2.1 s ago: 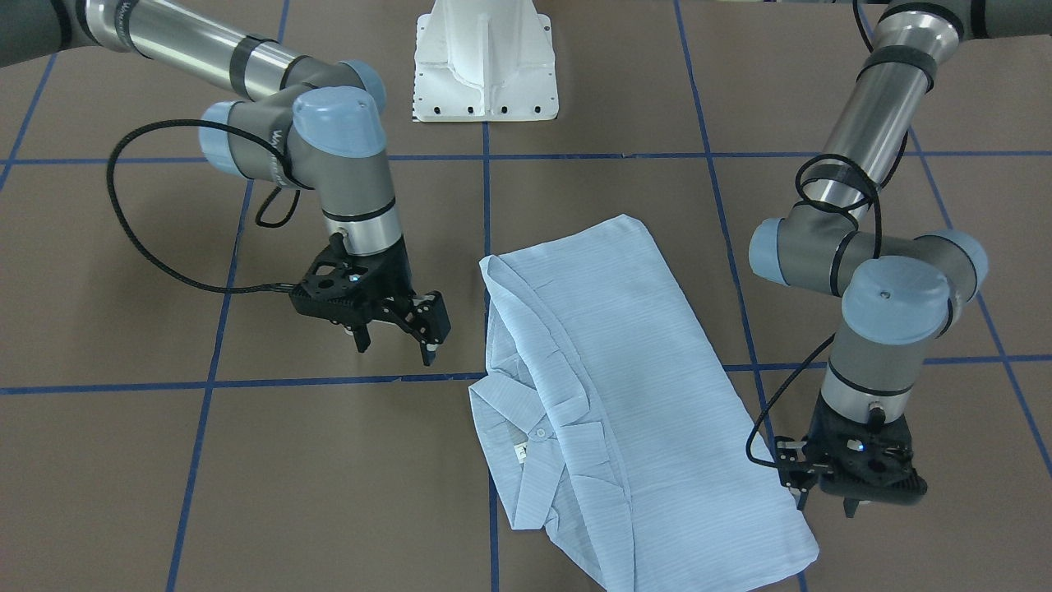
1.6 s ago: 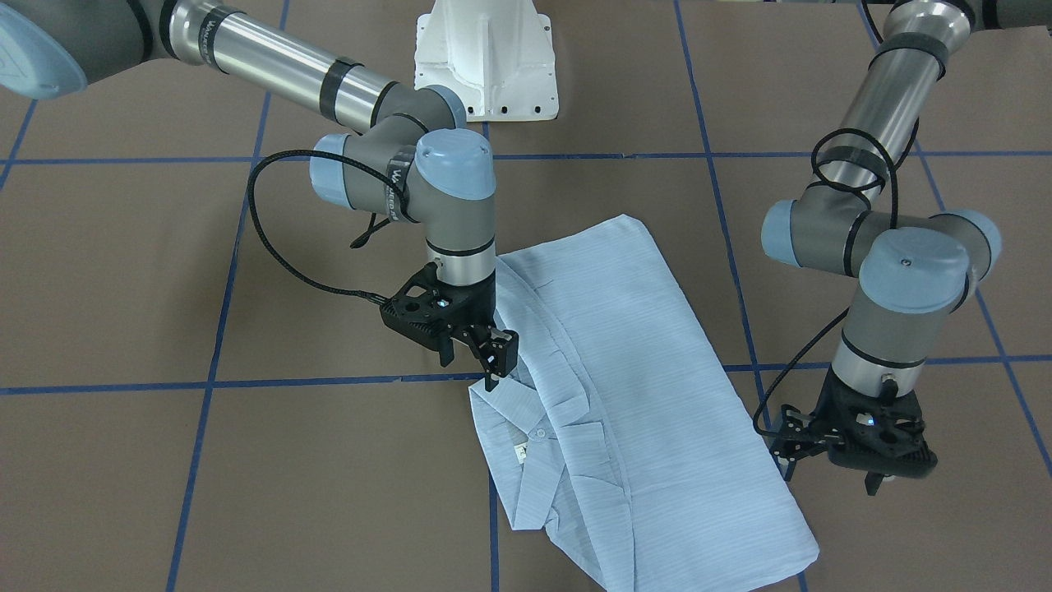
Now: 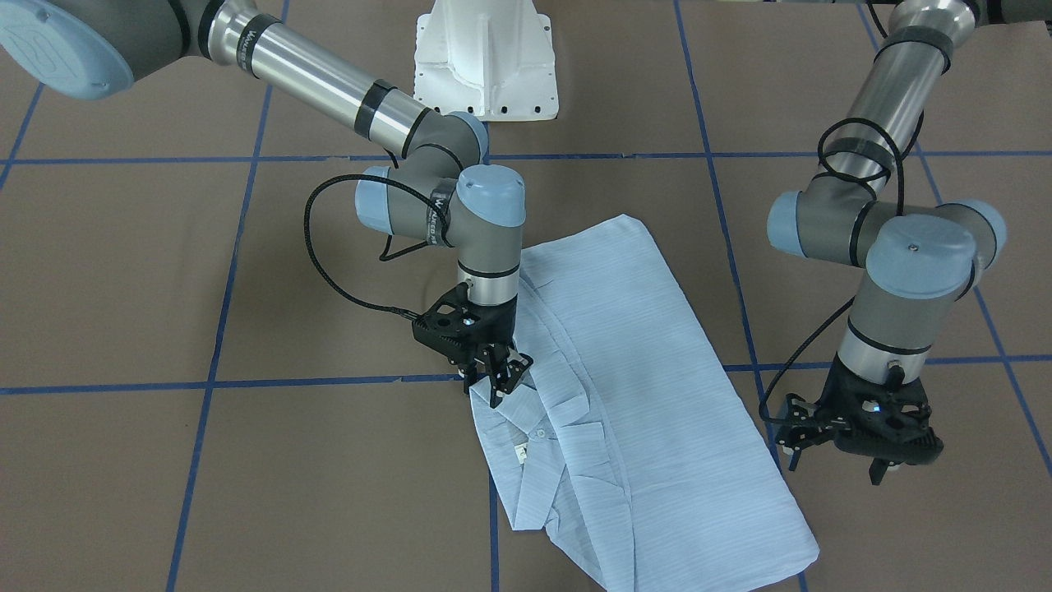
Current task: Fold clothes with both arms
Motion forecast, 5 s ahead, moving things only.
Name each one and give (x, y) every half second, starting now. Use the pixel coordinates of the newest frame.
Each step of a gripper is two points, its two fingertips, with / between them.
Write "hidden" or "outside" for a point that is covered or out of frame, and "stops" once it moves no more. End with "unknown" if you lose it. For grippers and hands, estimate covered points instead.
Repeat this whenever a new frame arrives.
light blue shirt: (621, 413) (601, 407) (581, 401) (552, 395) (523, 390) stops
robot's right gripper: (497, 405)/(471, 391) (499, 397)/(495, 396) (473, 377)/(470, 375) (400, 327)/(397, 326) (415, 320)/(389, 314) (474, 282)/(413, 275) (480, 239)/(427, 242) (475, 236)/(439, 242) (468, 236)/(449, 239) (469, 231)/(449, 234) (460, 233)/(454, 234)

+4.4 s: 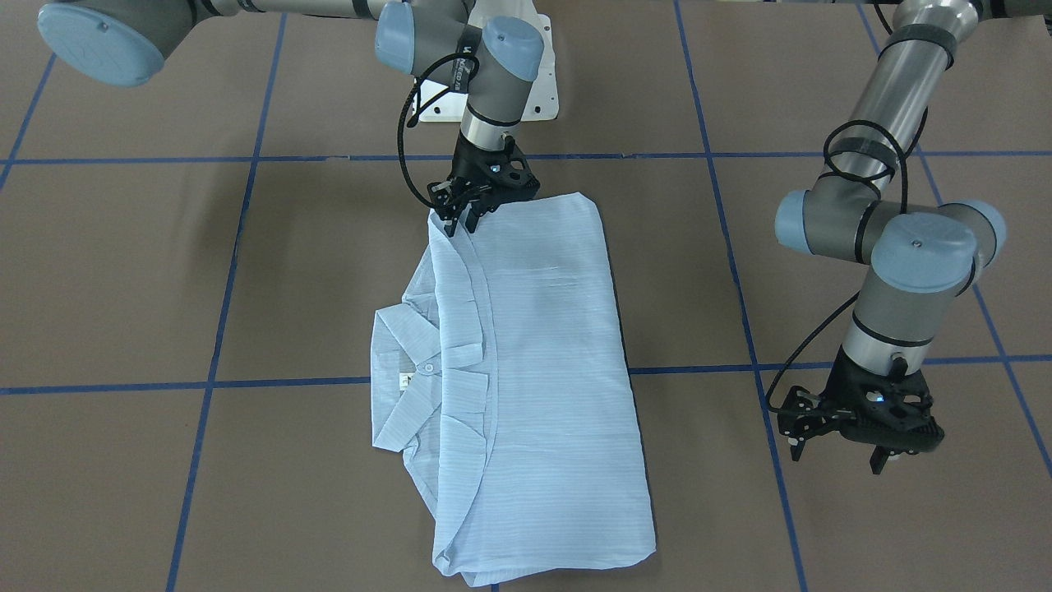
robot's left gripper: (871, 470)/(797, 457) (871, 470)/(797, 457) (870, 470)/(796, 457) (868, 469)/(795, 456) (868, 469)/(794, 456) (842, 452)/(772, 436) (737, 308)/(680, 290) (635, 220)/(583, 211) (608, 214)/(562, 210) (593, 216)/(569, 214) (583, 216)/(583, 216)
robot's right gripper: (469, 231)/(450, 235) (465, 232)/(450, 235) (453, 238)/(453, 238) (390, 235)/(390, 235) (382, 235)/(361, 235) (420, 253)/(359, 252) (429, 239)/(368, 238) (415, 240)/(354, 239) stops

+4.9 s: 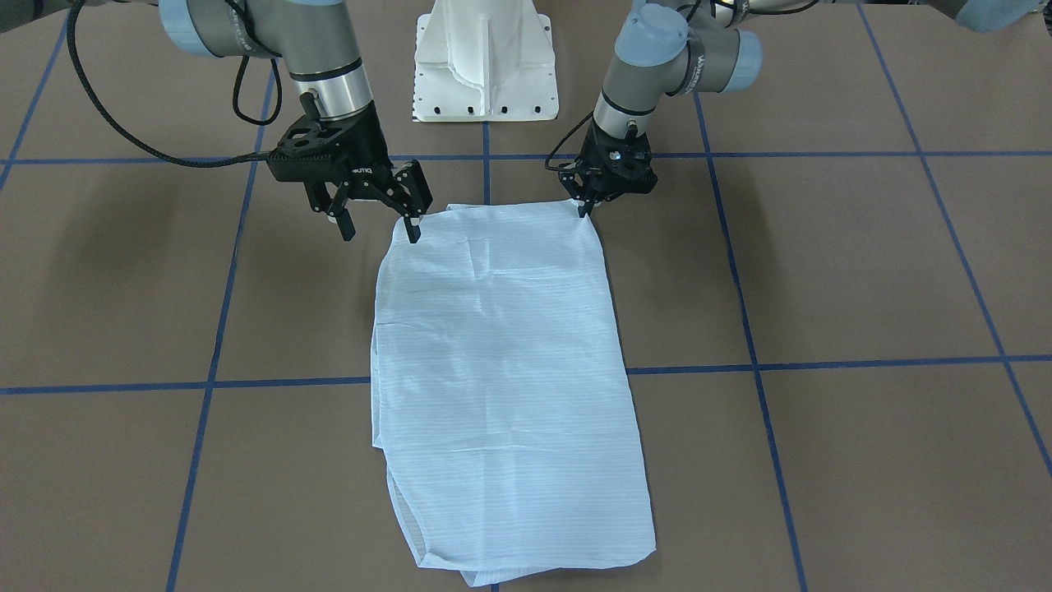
light blue shirt: (506, 390) (506, 390) (506, 390) (506, 390) (506, 390) (506, 390) (506, 390) (505, 381) (498, 340) (492, 299) (494, 253)
robot's left gripper: (582, 216)/(582, 216) (586, 218)/(585, 218) (586, 218)/(585, 218) (586, 218)/(586, 218) (587, 219)/(587, 219) (587, 219)/(587, 219) (586, 219)/(586, 219) (586, 219)/(586, 219) (581, 211)/(580, 211) (562, 120)/(562, 120) (555, 70)/(554, 70)
robot's right gripper: (415, 241)/(355, 240) (436, 223)/(386, 215) (454, 198)/(430, 185) (463, 206)/(443, 192) (464, 213)/(444, 200) (467, 217)/(448, 205) (466, 223)/(447, 210) (463, 217)/(461, 216) (458, 214)/(458, 214) (430, 120)/(430, 120) (440, 95)/(440, 95)

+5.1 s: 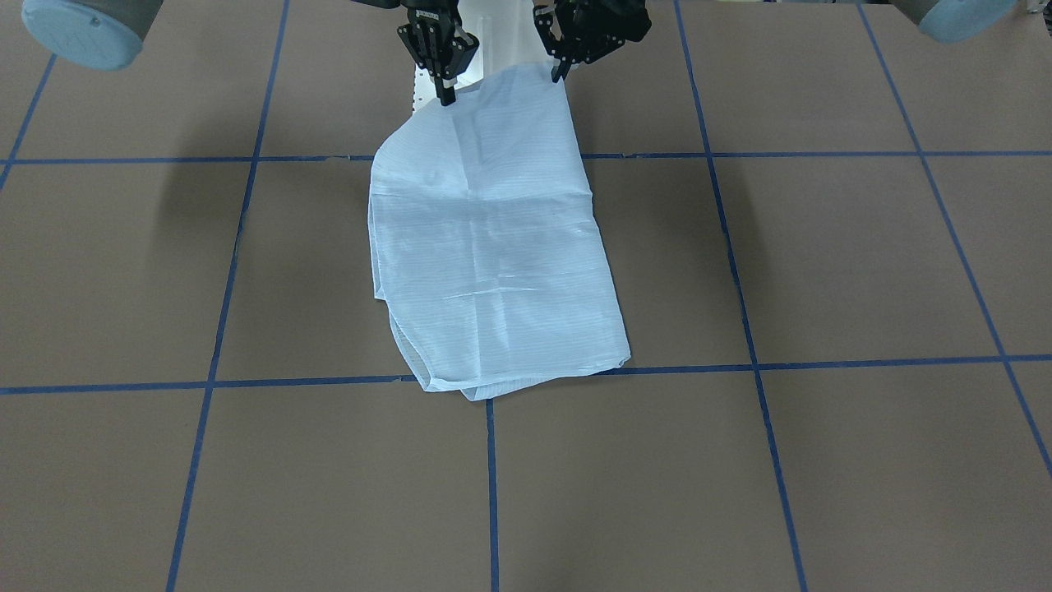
light blue shirt: (495, 245) (499, 279) (503, 302) (506, 316) (510, 327) (514, 338) stops
robot's left gripper: (557, 84)/(556, 84) (586, 196)/(586, 196) (597, 294)/(597, 294) (606, 347)/(606, 347) (623, 374)/(622, 374) (630, 398)/(630, 398) (643, 392)/(604, 390) (635, 369)/(576, 361) (634, 382)/(576, 378) (678, 450)/(615, 453) (691, 465)/(625, 464)
robot's right gripper: (449, 108)/(449, 108) (472, 220)/(472, 220) (480, 296)/(479, 296) (490, 341)/(490, 341) (484, 362)/(484, 362) (476, 379)/(476, 379) (501, 391)/(462, 380) (494, 384)/(432, 371) (479, 379)/(416, 369) (474, 380)/(412, 369) (473, 373)/(411, 362)

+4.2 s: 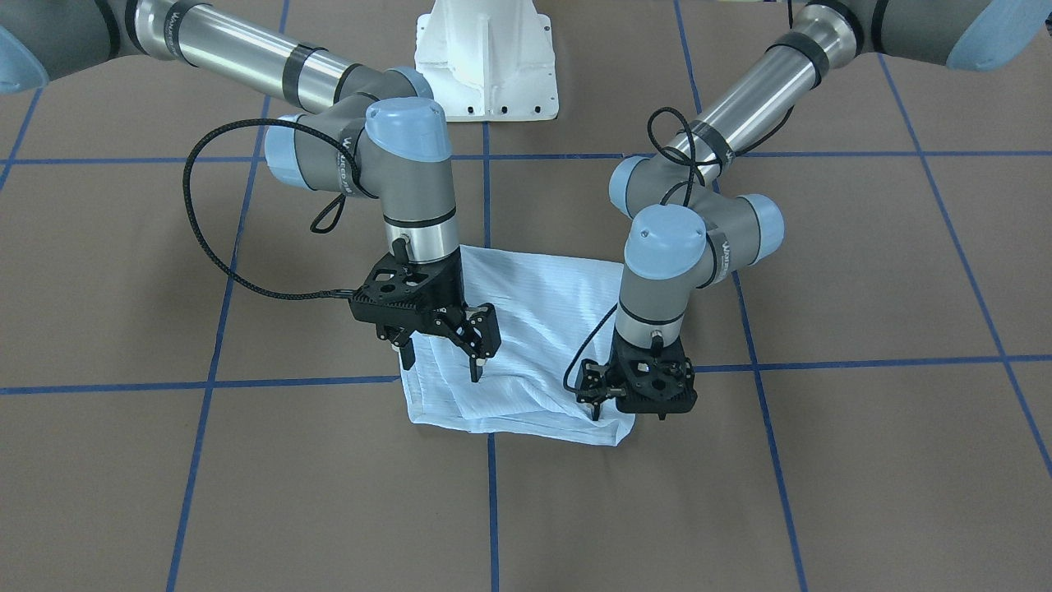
robot's left gripper: (655, 414)/(595, 414) (690, 465)/(626, 468) (699, 437)/(635, 430) (715, 396)/(651, 387) (715, 394)/(651, 385) (715, 394)/(651, 384) (727, 373)/(663, 362) (794, 277)/(723, 261) (979, 225)/(895, 210) outside/(1014, 216) outside
robot's right gripper: (476, 380)/(413, 369) (473, 380)/(411, 369) (469, 344)/(409, 336) (464, 275)/(411, 270) (448, 264)/(397, 260) (453, 259)/(401, 255) (396, 284)/(334, 279) (186, 328)/(104, 325) outside outside outside

